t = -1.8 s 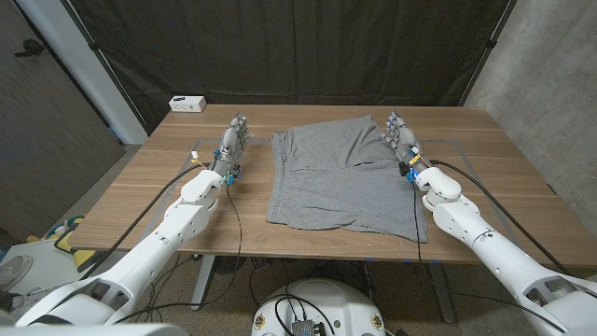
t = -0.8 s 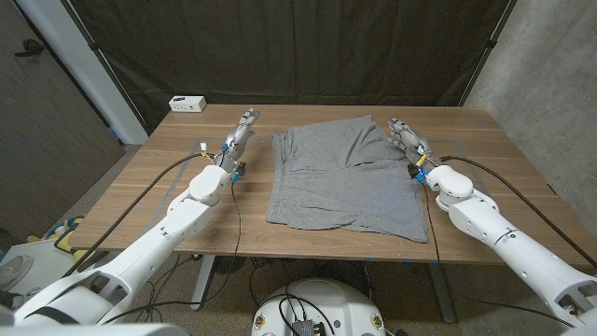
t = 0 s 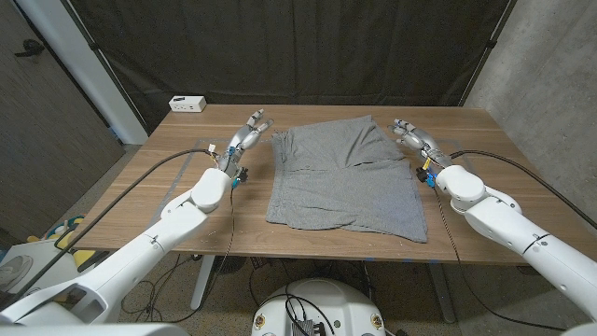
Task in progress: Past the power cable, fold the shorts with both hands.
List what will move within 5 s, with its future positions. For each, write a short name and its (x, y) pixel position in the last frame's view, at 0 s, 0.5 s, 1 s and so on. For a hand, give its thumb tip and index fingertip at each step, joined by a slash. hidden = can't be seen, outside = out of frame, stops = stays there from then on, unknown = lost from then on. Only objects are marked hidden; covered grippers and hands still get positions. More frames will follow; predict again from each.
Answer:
left robot hand: (272, 120)/(263, 110) (281, 129)/(270, 113) (287, 137)/(276, 118) (294, 145)/(281, 122) (300, 154)/(289, 128) (306, 166)/(296, 136) (308, 175)/(301, 143) (307, 183)/(303, 148) (305, 189)/(303, 154) (301, 195)/(303, 160) (297, 201)/(301, 166)
right robot hand: (396, 141)/(389, 126) (389, 133)/(397, 124) (392, 139)/(401, 127) (395, 144)/(404, 129) (396, 155)/(406, 135) (401, 164)/(410, 140) (405, 174)/(414, 147) (410, 183)/(417, 154) (413, 193)/(419, 164) (416, 203)/(422, 174) (419, 212)/(425, 184)

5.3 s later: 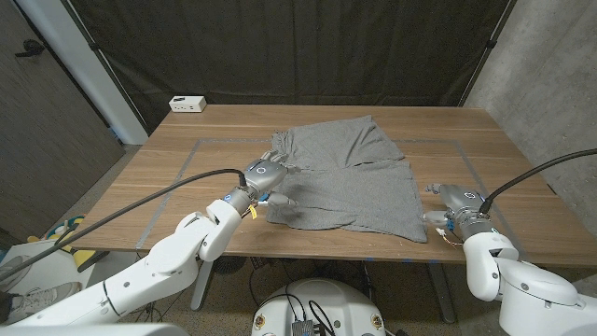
gray shorts: (343, 179) (343, 179) (343, 179) (343, 179) (343, 179) (343, 179) (343, 177) (343, 175) (341, 173) (339, 170) (335, 167)
left robot hand: (296, 205)/(300, 170) (294, 213)/(300, 178) (292, 221)/(297, 185) (287, 224)/(296, 192) (285, 225)/(293, 198) (281, 221)/(288, 202) (278, 214)/(283, 202) (276, 208)/(282, 199) (275, 202)/(282, 193) (271, 197)/(278, 189) (263, 192)/(270, 185)
right robot hand: (421, 217)/(426, 189) (422, 225)/(427, 198) (421, 233)/(427, 206) (418, 239)/(422, 213) (414, 243)/(418, 219) (411, 240)/(413, 221) (410, 231)/(411, 221) (408, 225)/(409, 217) (409, 218)/(411, 208) (409, 210)/(411, 201) (408, 205)/(409, 196)

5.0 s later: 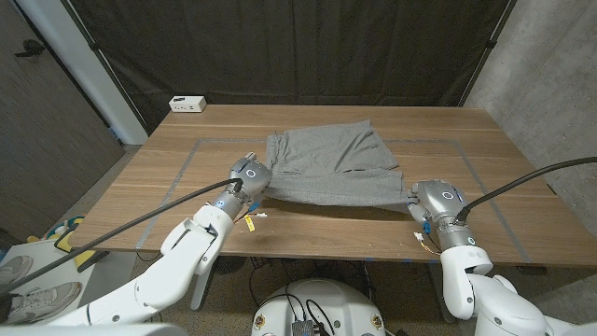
gray shorts: (335, 167) (331, 166) (329, 167) (328, 168) (326, 168) (325, 168) (321, 167) (315, 166) (309, 164) (306, 162) (304, 159)
left robot hand: (263, 192)/(270, 185) (256, 186)/(263, 179) (250, 180)/(256, 173) (243, 175)/(249, 168) (240, 171)/(246, 164) (237, 168)/(243, 160) (235, 163)/(239, 154) (231, 154)/(236, 146) (229, 147)/(234, 139) (229, 142)/(234, 133) (230, 136)/(234, 128)
right robot hand: (408, 205)/(409, 196) (408, 200)/(408, 192) (408, 193)/(407, 186) (406, 185)/(405, 178) (402, 178)/(400, 171) (396, 171)/(394, 164) (389, 165)/(387, 158) (384, 156)/(382, 149) (379, 149)/(378, 142) (377, 143)/(375, 136) (373, 137)/(372, 130)

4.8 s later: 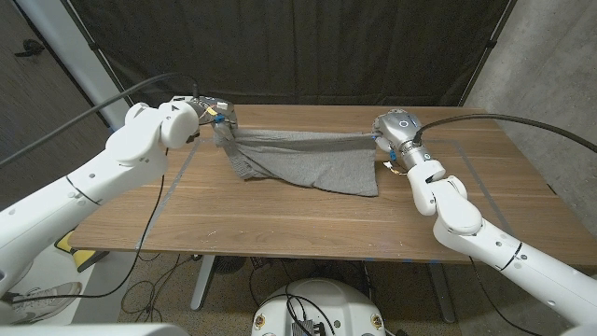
gray shorts: (304, 161) (303, 157) (302, 154) (301, 151) (299, 149) (299, 148) (300, 153) stops
left robot hand: (229, 137)/(234, 129) (230, 134)/(234, 126) (230, 131)/(235, 123) (230, 128)/(235, 121) (229, 126)/(235, 118) (230, 124)/(235, 112) (233, 126)/(232, 110) (235, 126)/(231, 106) (241, 125)/(233, 104) (249, 125)/(234, 105) (253, 124)/(235, 109)
right robot hand: (375, 139)/(374, 133) (371, 133)/(369, 127) (367, 128)/(365, 122) (363, 124)/(360, 117) (359, 121)/(357, 114) (357, 122)/(354, 112) (356, 124)/(354, 110) (354, 126)/(352, 108) (347, 124)/(349, 108) (338, 122)/(343, 107) (331, 120)/(338, 106)

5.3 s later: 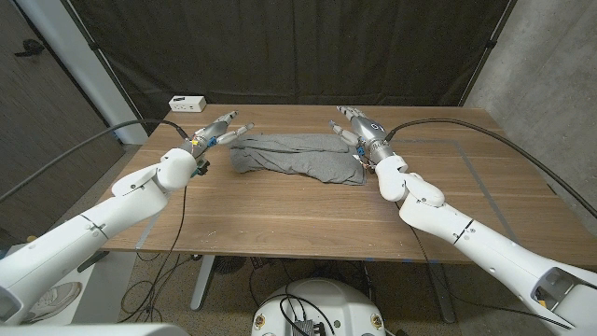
left robot hand: (254, 124)/(237, 112) (252, 137)/(238, 118) (250, 151)/(240, 123) (248, 160)/(242, 129) (246, 163)/(245, 135) (243, 166)/(248, 141) (243, 168)/(249, 145) (244, 167)/(251, 147) (248, 163)/(253, 150) (248, 158)/(253, 149) (249, 153)/(254, 144)
right robot hand: (329, 121)/(337, 107) (328, 132)/(334, 117) (326, 142)/(330, 127) (325, 151)/(328, 136) (324, 159)/(329, 144) (322, 166)/(329, 151) (321, 169)/(326, 158) (321, 171)/(324, 162) stops

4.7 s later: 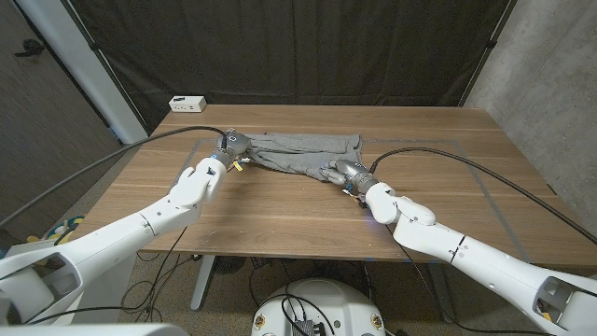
gray shorts: (303, 155) (304, 155) (304, 155) (304, 155) (305, 153) (305, 151) (307, 150) (308, 149) (310, 148) stops
left robot hand: (248, 156)/(253, 147) (249, 152)/(255, 142) (251, 147)/(258, 137) (253, 143)/(260, 132) (256, 135)/(263, 124) (259, 128)/(266, 117) (263, 123)/(271, 112) (269, 119)/(275, 107) (276, 117)/(283, 105) (285, 115)/(291, 103) (295, 113)/(302, 102)

